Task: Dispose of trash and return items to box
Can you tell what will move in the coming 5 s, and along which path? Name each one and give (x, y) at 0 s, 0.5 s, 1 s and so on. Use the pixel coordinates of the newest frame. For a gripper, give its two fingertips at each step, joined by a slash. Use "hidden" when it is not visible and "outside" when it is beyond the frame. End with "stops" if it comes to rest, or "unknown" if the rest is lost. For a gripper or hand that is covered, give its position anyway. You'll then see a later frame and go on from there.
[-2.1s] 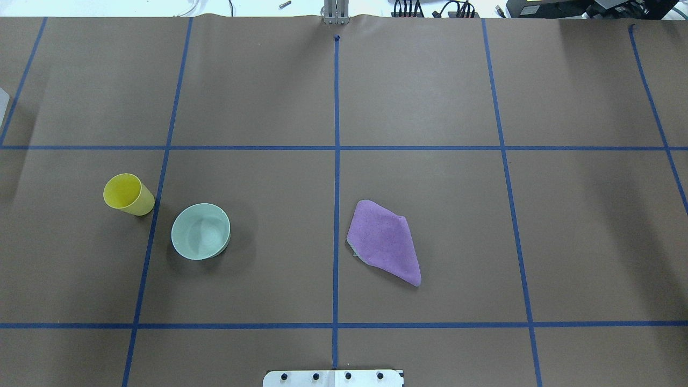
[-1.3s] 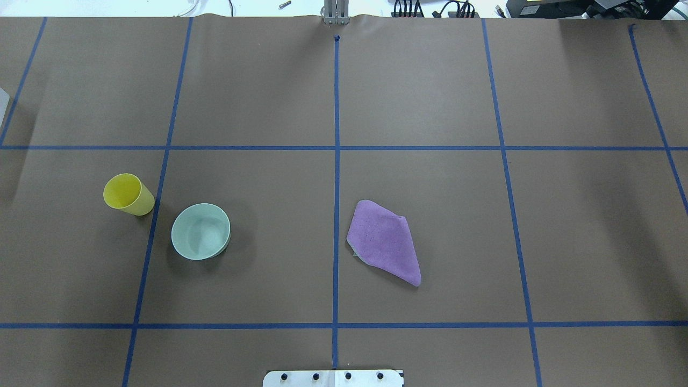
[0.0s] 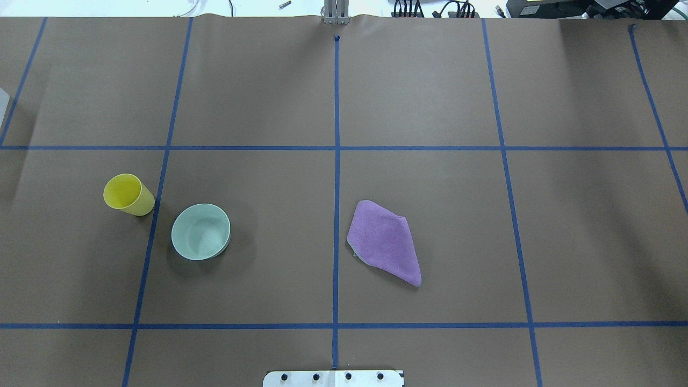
yellow cup: (129, 195) (129, 195) (129, 195) (130, 195) (132, 194) (84, 161) (4, 111) hidden hidden hidden hidden
robot's left gripper: outside outside/(21, 162) (48, 174)/(88, 180) (95, 183)/(122, 186) (117, 193)/(118, 194) (87, 165)/(88, 165) outside outside outside outside outside
robot's right gripper: outside (640, 159)/(687, 152) (591, 163)/(639, 157) (578, 164)/(626, 158) (576, 165)/(624, 158) (571, 161)/(618, 154) (555, 157)/(602, 150) (545, 157)/(590, 150) (541, 156)/(587, 149) stops

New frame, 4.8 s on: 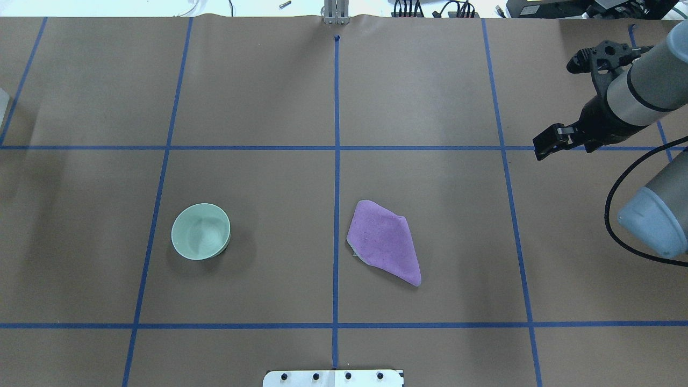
pale green bowl: (201, 231) (201, 231) (201, 231) (202, 231) (208, 231) (213, 230) (216, 226) (154, 175) (49, 129) hidden hidden
robot's left gripper: outside outside outside (77, 149)/(118, 149) (149, 205)/(188, 206) (177, 229)/(202, 230) (193, 224)/(194, 224) (140, 178)/(141, 178) outside outside outside
robot's right gripper: (540, 155)/(585, 148) (540, 155)/(585, 148) (540, 156)/(586, 149) (539, 157)/(585, 150) (527, 160)/(573, 155) (526, 161)/(572, 156) (526, 161)/(571, 156) (514, 155)/(560, 150) (466, 159)/(511, 157) (420, 178)/(466, 178) (404, 195)/(450, 195)

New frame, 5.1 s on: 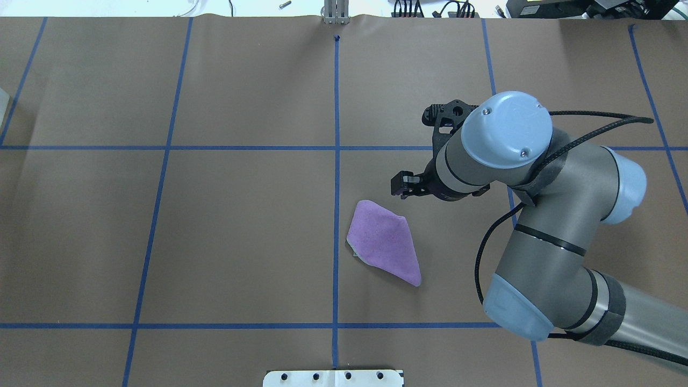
purple cloth: (384, 241) (384, 241) (384, 241) (385, 240) (393, 236) (430, 205) (511, 160) (583, 135) hidden hidden hidden
robot's right gripper: (403, 196)/(449, 197) (402, 214)/(446, 212) (392, 223)/(436, 220) (382, 222)/(420, 219) (400, 217)/(404, 216) (432, 182)/(434, 182) (510, 134)/(512, 134) (635, 103)/(636, 103) outside outside outside

